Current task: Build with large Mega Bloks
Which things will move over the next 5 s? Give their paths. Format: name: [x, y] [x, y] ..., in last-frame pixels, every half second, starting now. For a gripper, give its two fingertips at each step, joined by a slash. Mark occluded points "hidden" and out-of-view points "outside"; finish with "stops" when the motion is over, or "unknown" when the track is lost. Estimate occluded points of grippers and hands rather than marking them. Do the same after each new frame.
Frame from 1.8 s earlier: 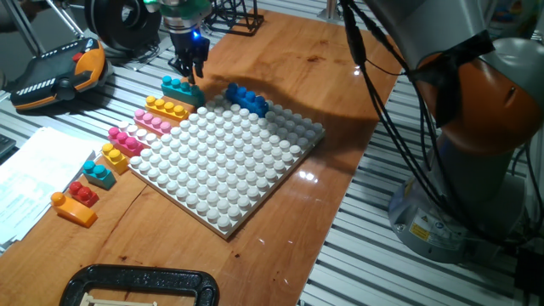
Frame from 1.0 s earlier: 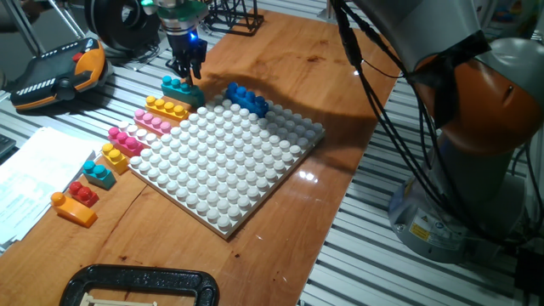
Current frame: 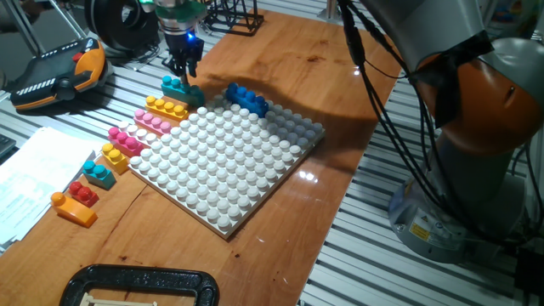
gripper: [185, 79]/[192, 74] [178, 79]/[185, 74] [176, 78]/[183, 73] [175, 78]/[183, 73] [176, 78]/[182, 72] [176, 78]/[182, 73] [173, 80]/[180, 75] [173, 80]/[180, 74] [173, 82]/[180, 76] stops

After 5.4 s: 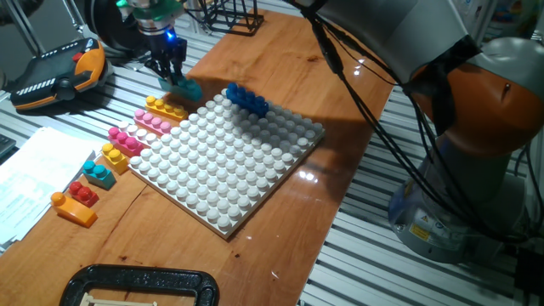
long teal block: [180, 86] [184, 86] [183, 87] [183, 87] [190, 80] [200, 79] [210, 81] [218, 93] [222, 98] [222, 98] [226, 101]
gripper: [172, 80]/[178, 75] [175, 79]/[181, 74] [174, 79]/[181, 74] [174, 79]/[181, 74] [181, 70]/[187, 64] [193, 60]/[200, 55] [205, 74]/[212, 68] [212, 85]/[220, 79] [214, 89]/[222, 83] [214, 89]/[222, 84] [219, 92]/[227, 87]

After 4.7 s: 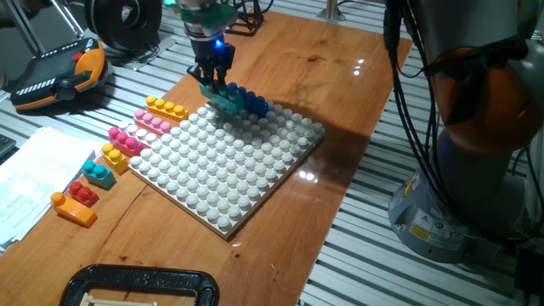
long teal block: [222, 98] [230, 103] [232, 109] stops
gripper: [214, 89]/[222, 83] [222, 94]/[229, 89] [224, 98]/[232, 93] [224, 101]/[232, 96] [225, 105]/[232, 100] [225, 108]/[232, 103] [224, 109]/[231, 105] [223, 110]/[230, 105] [221, 110]/[232, 103] [220, 100]/[234, 91] [216, 85]/[230, 75]

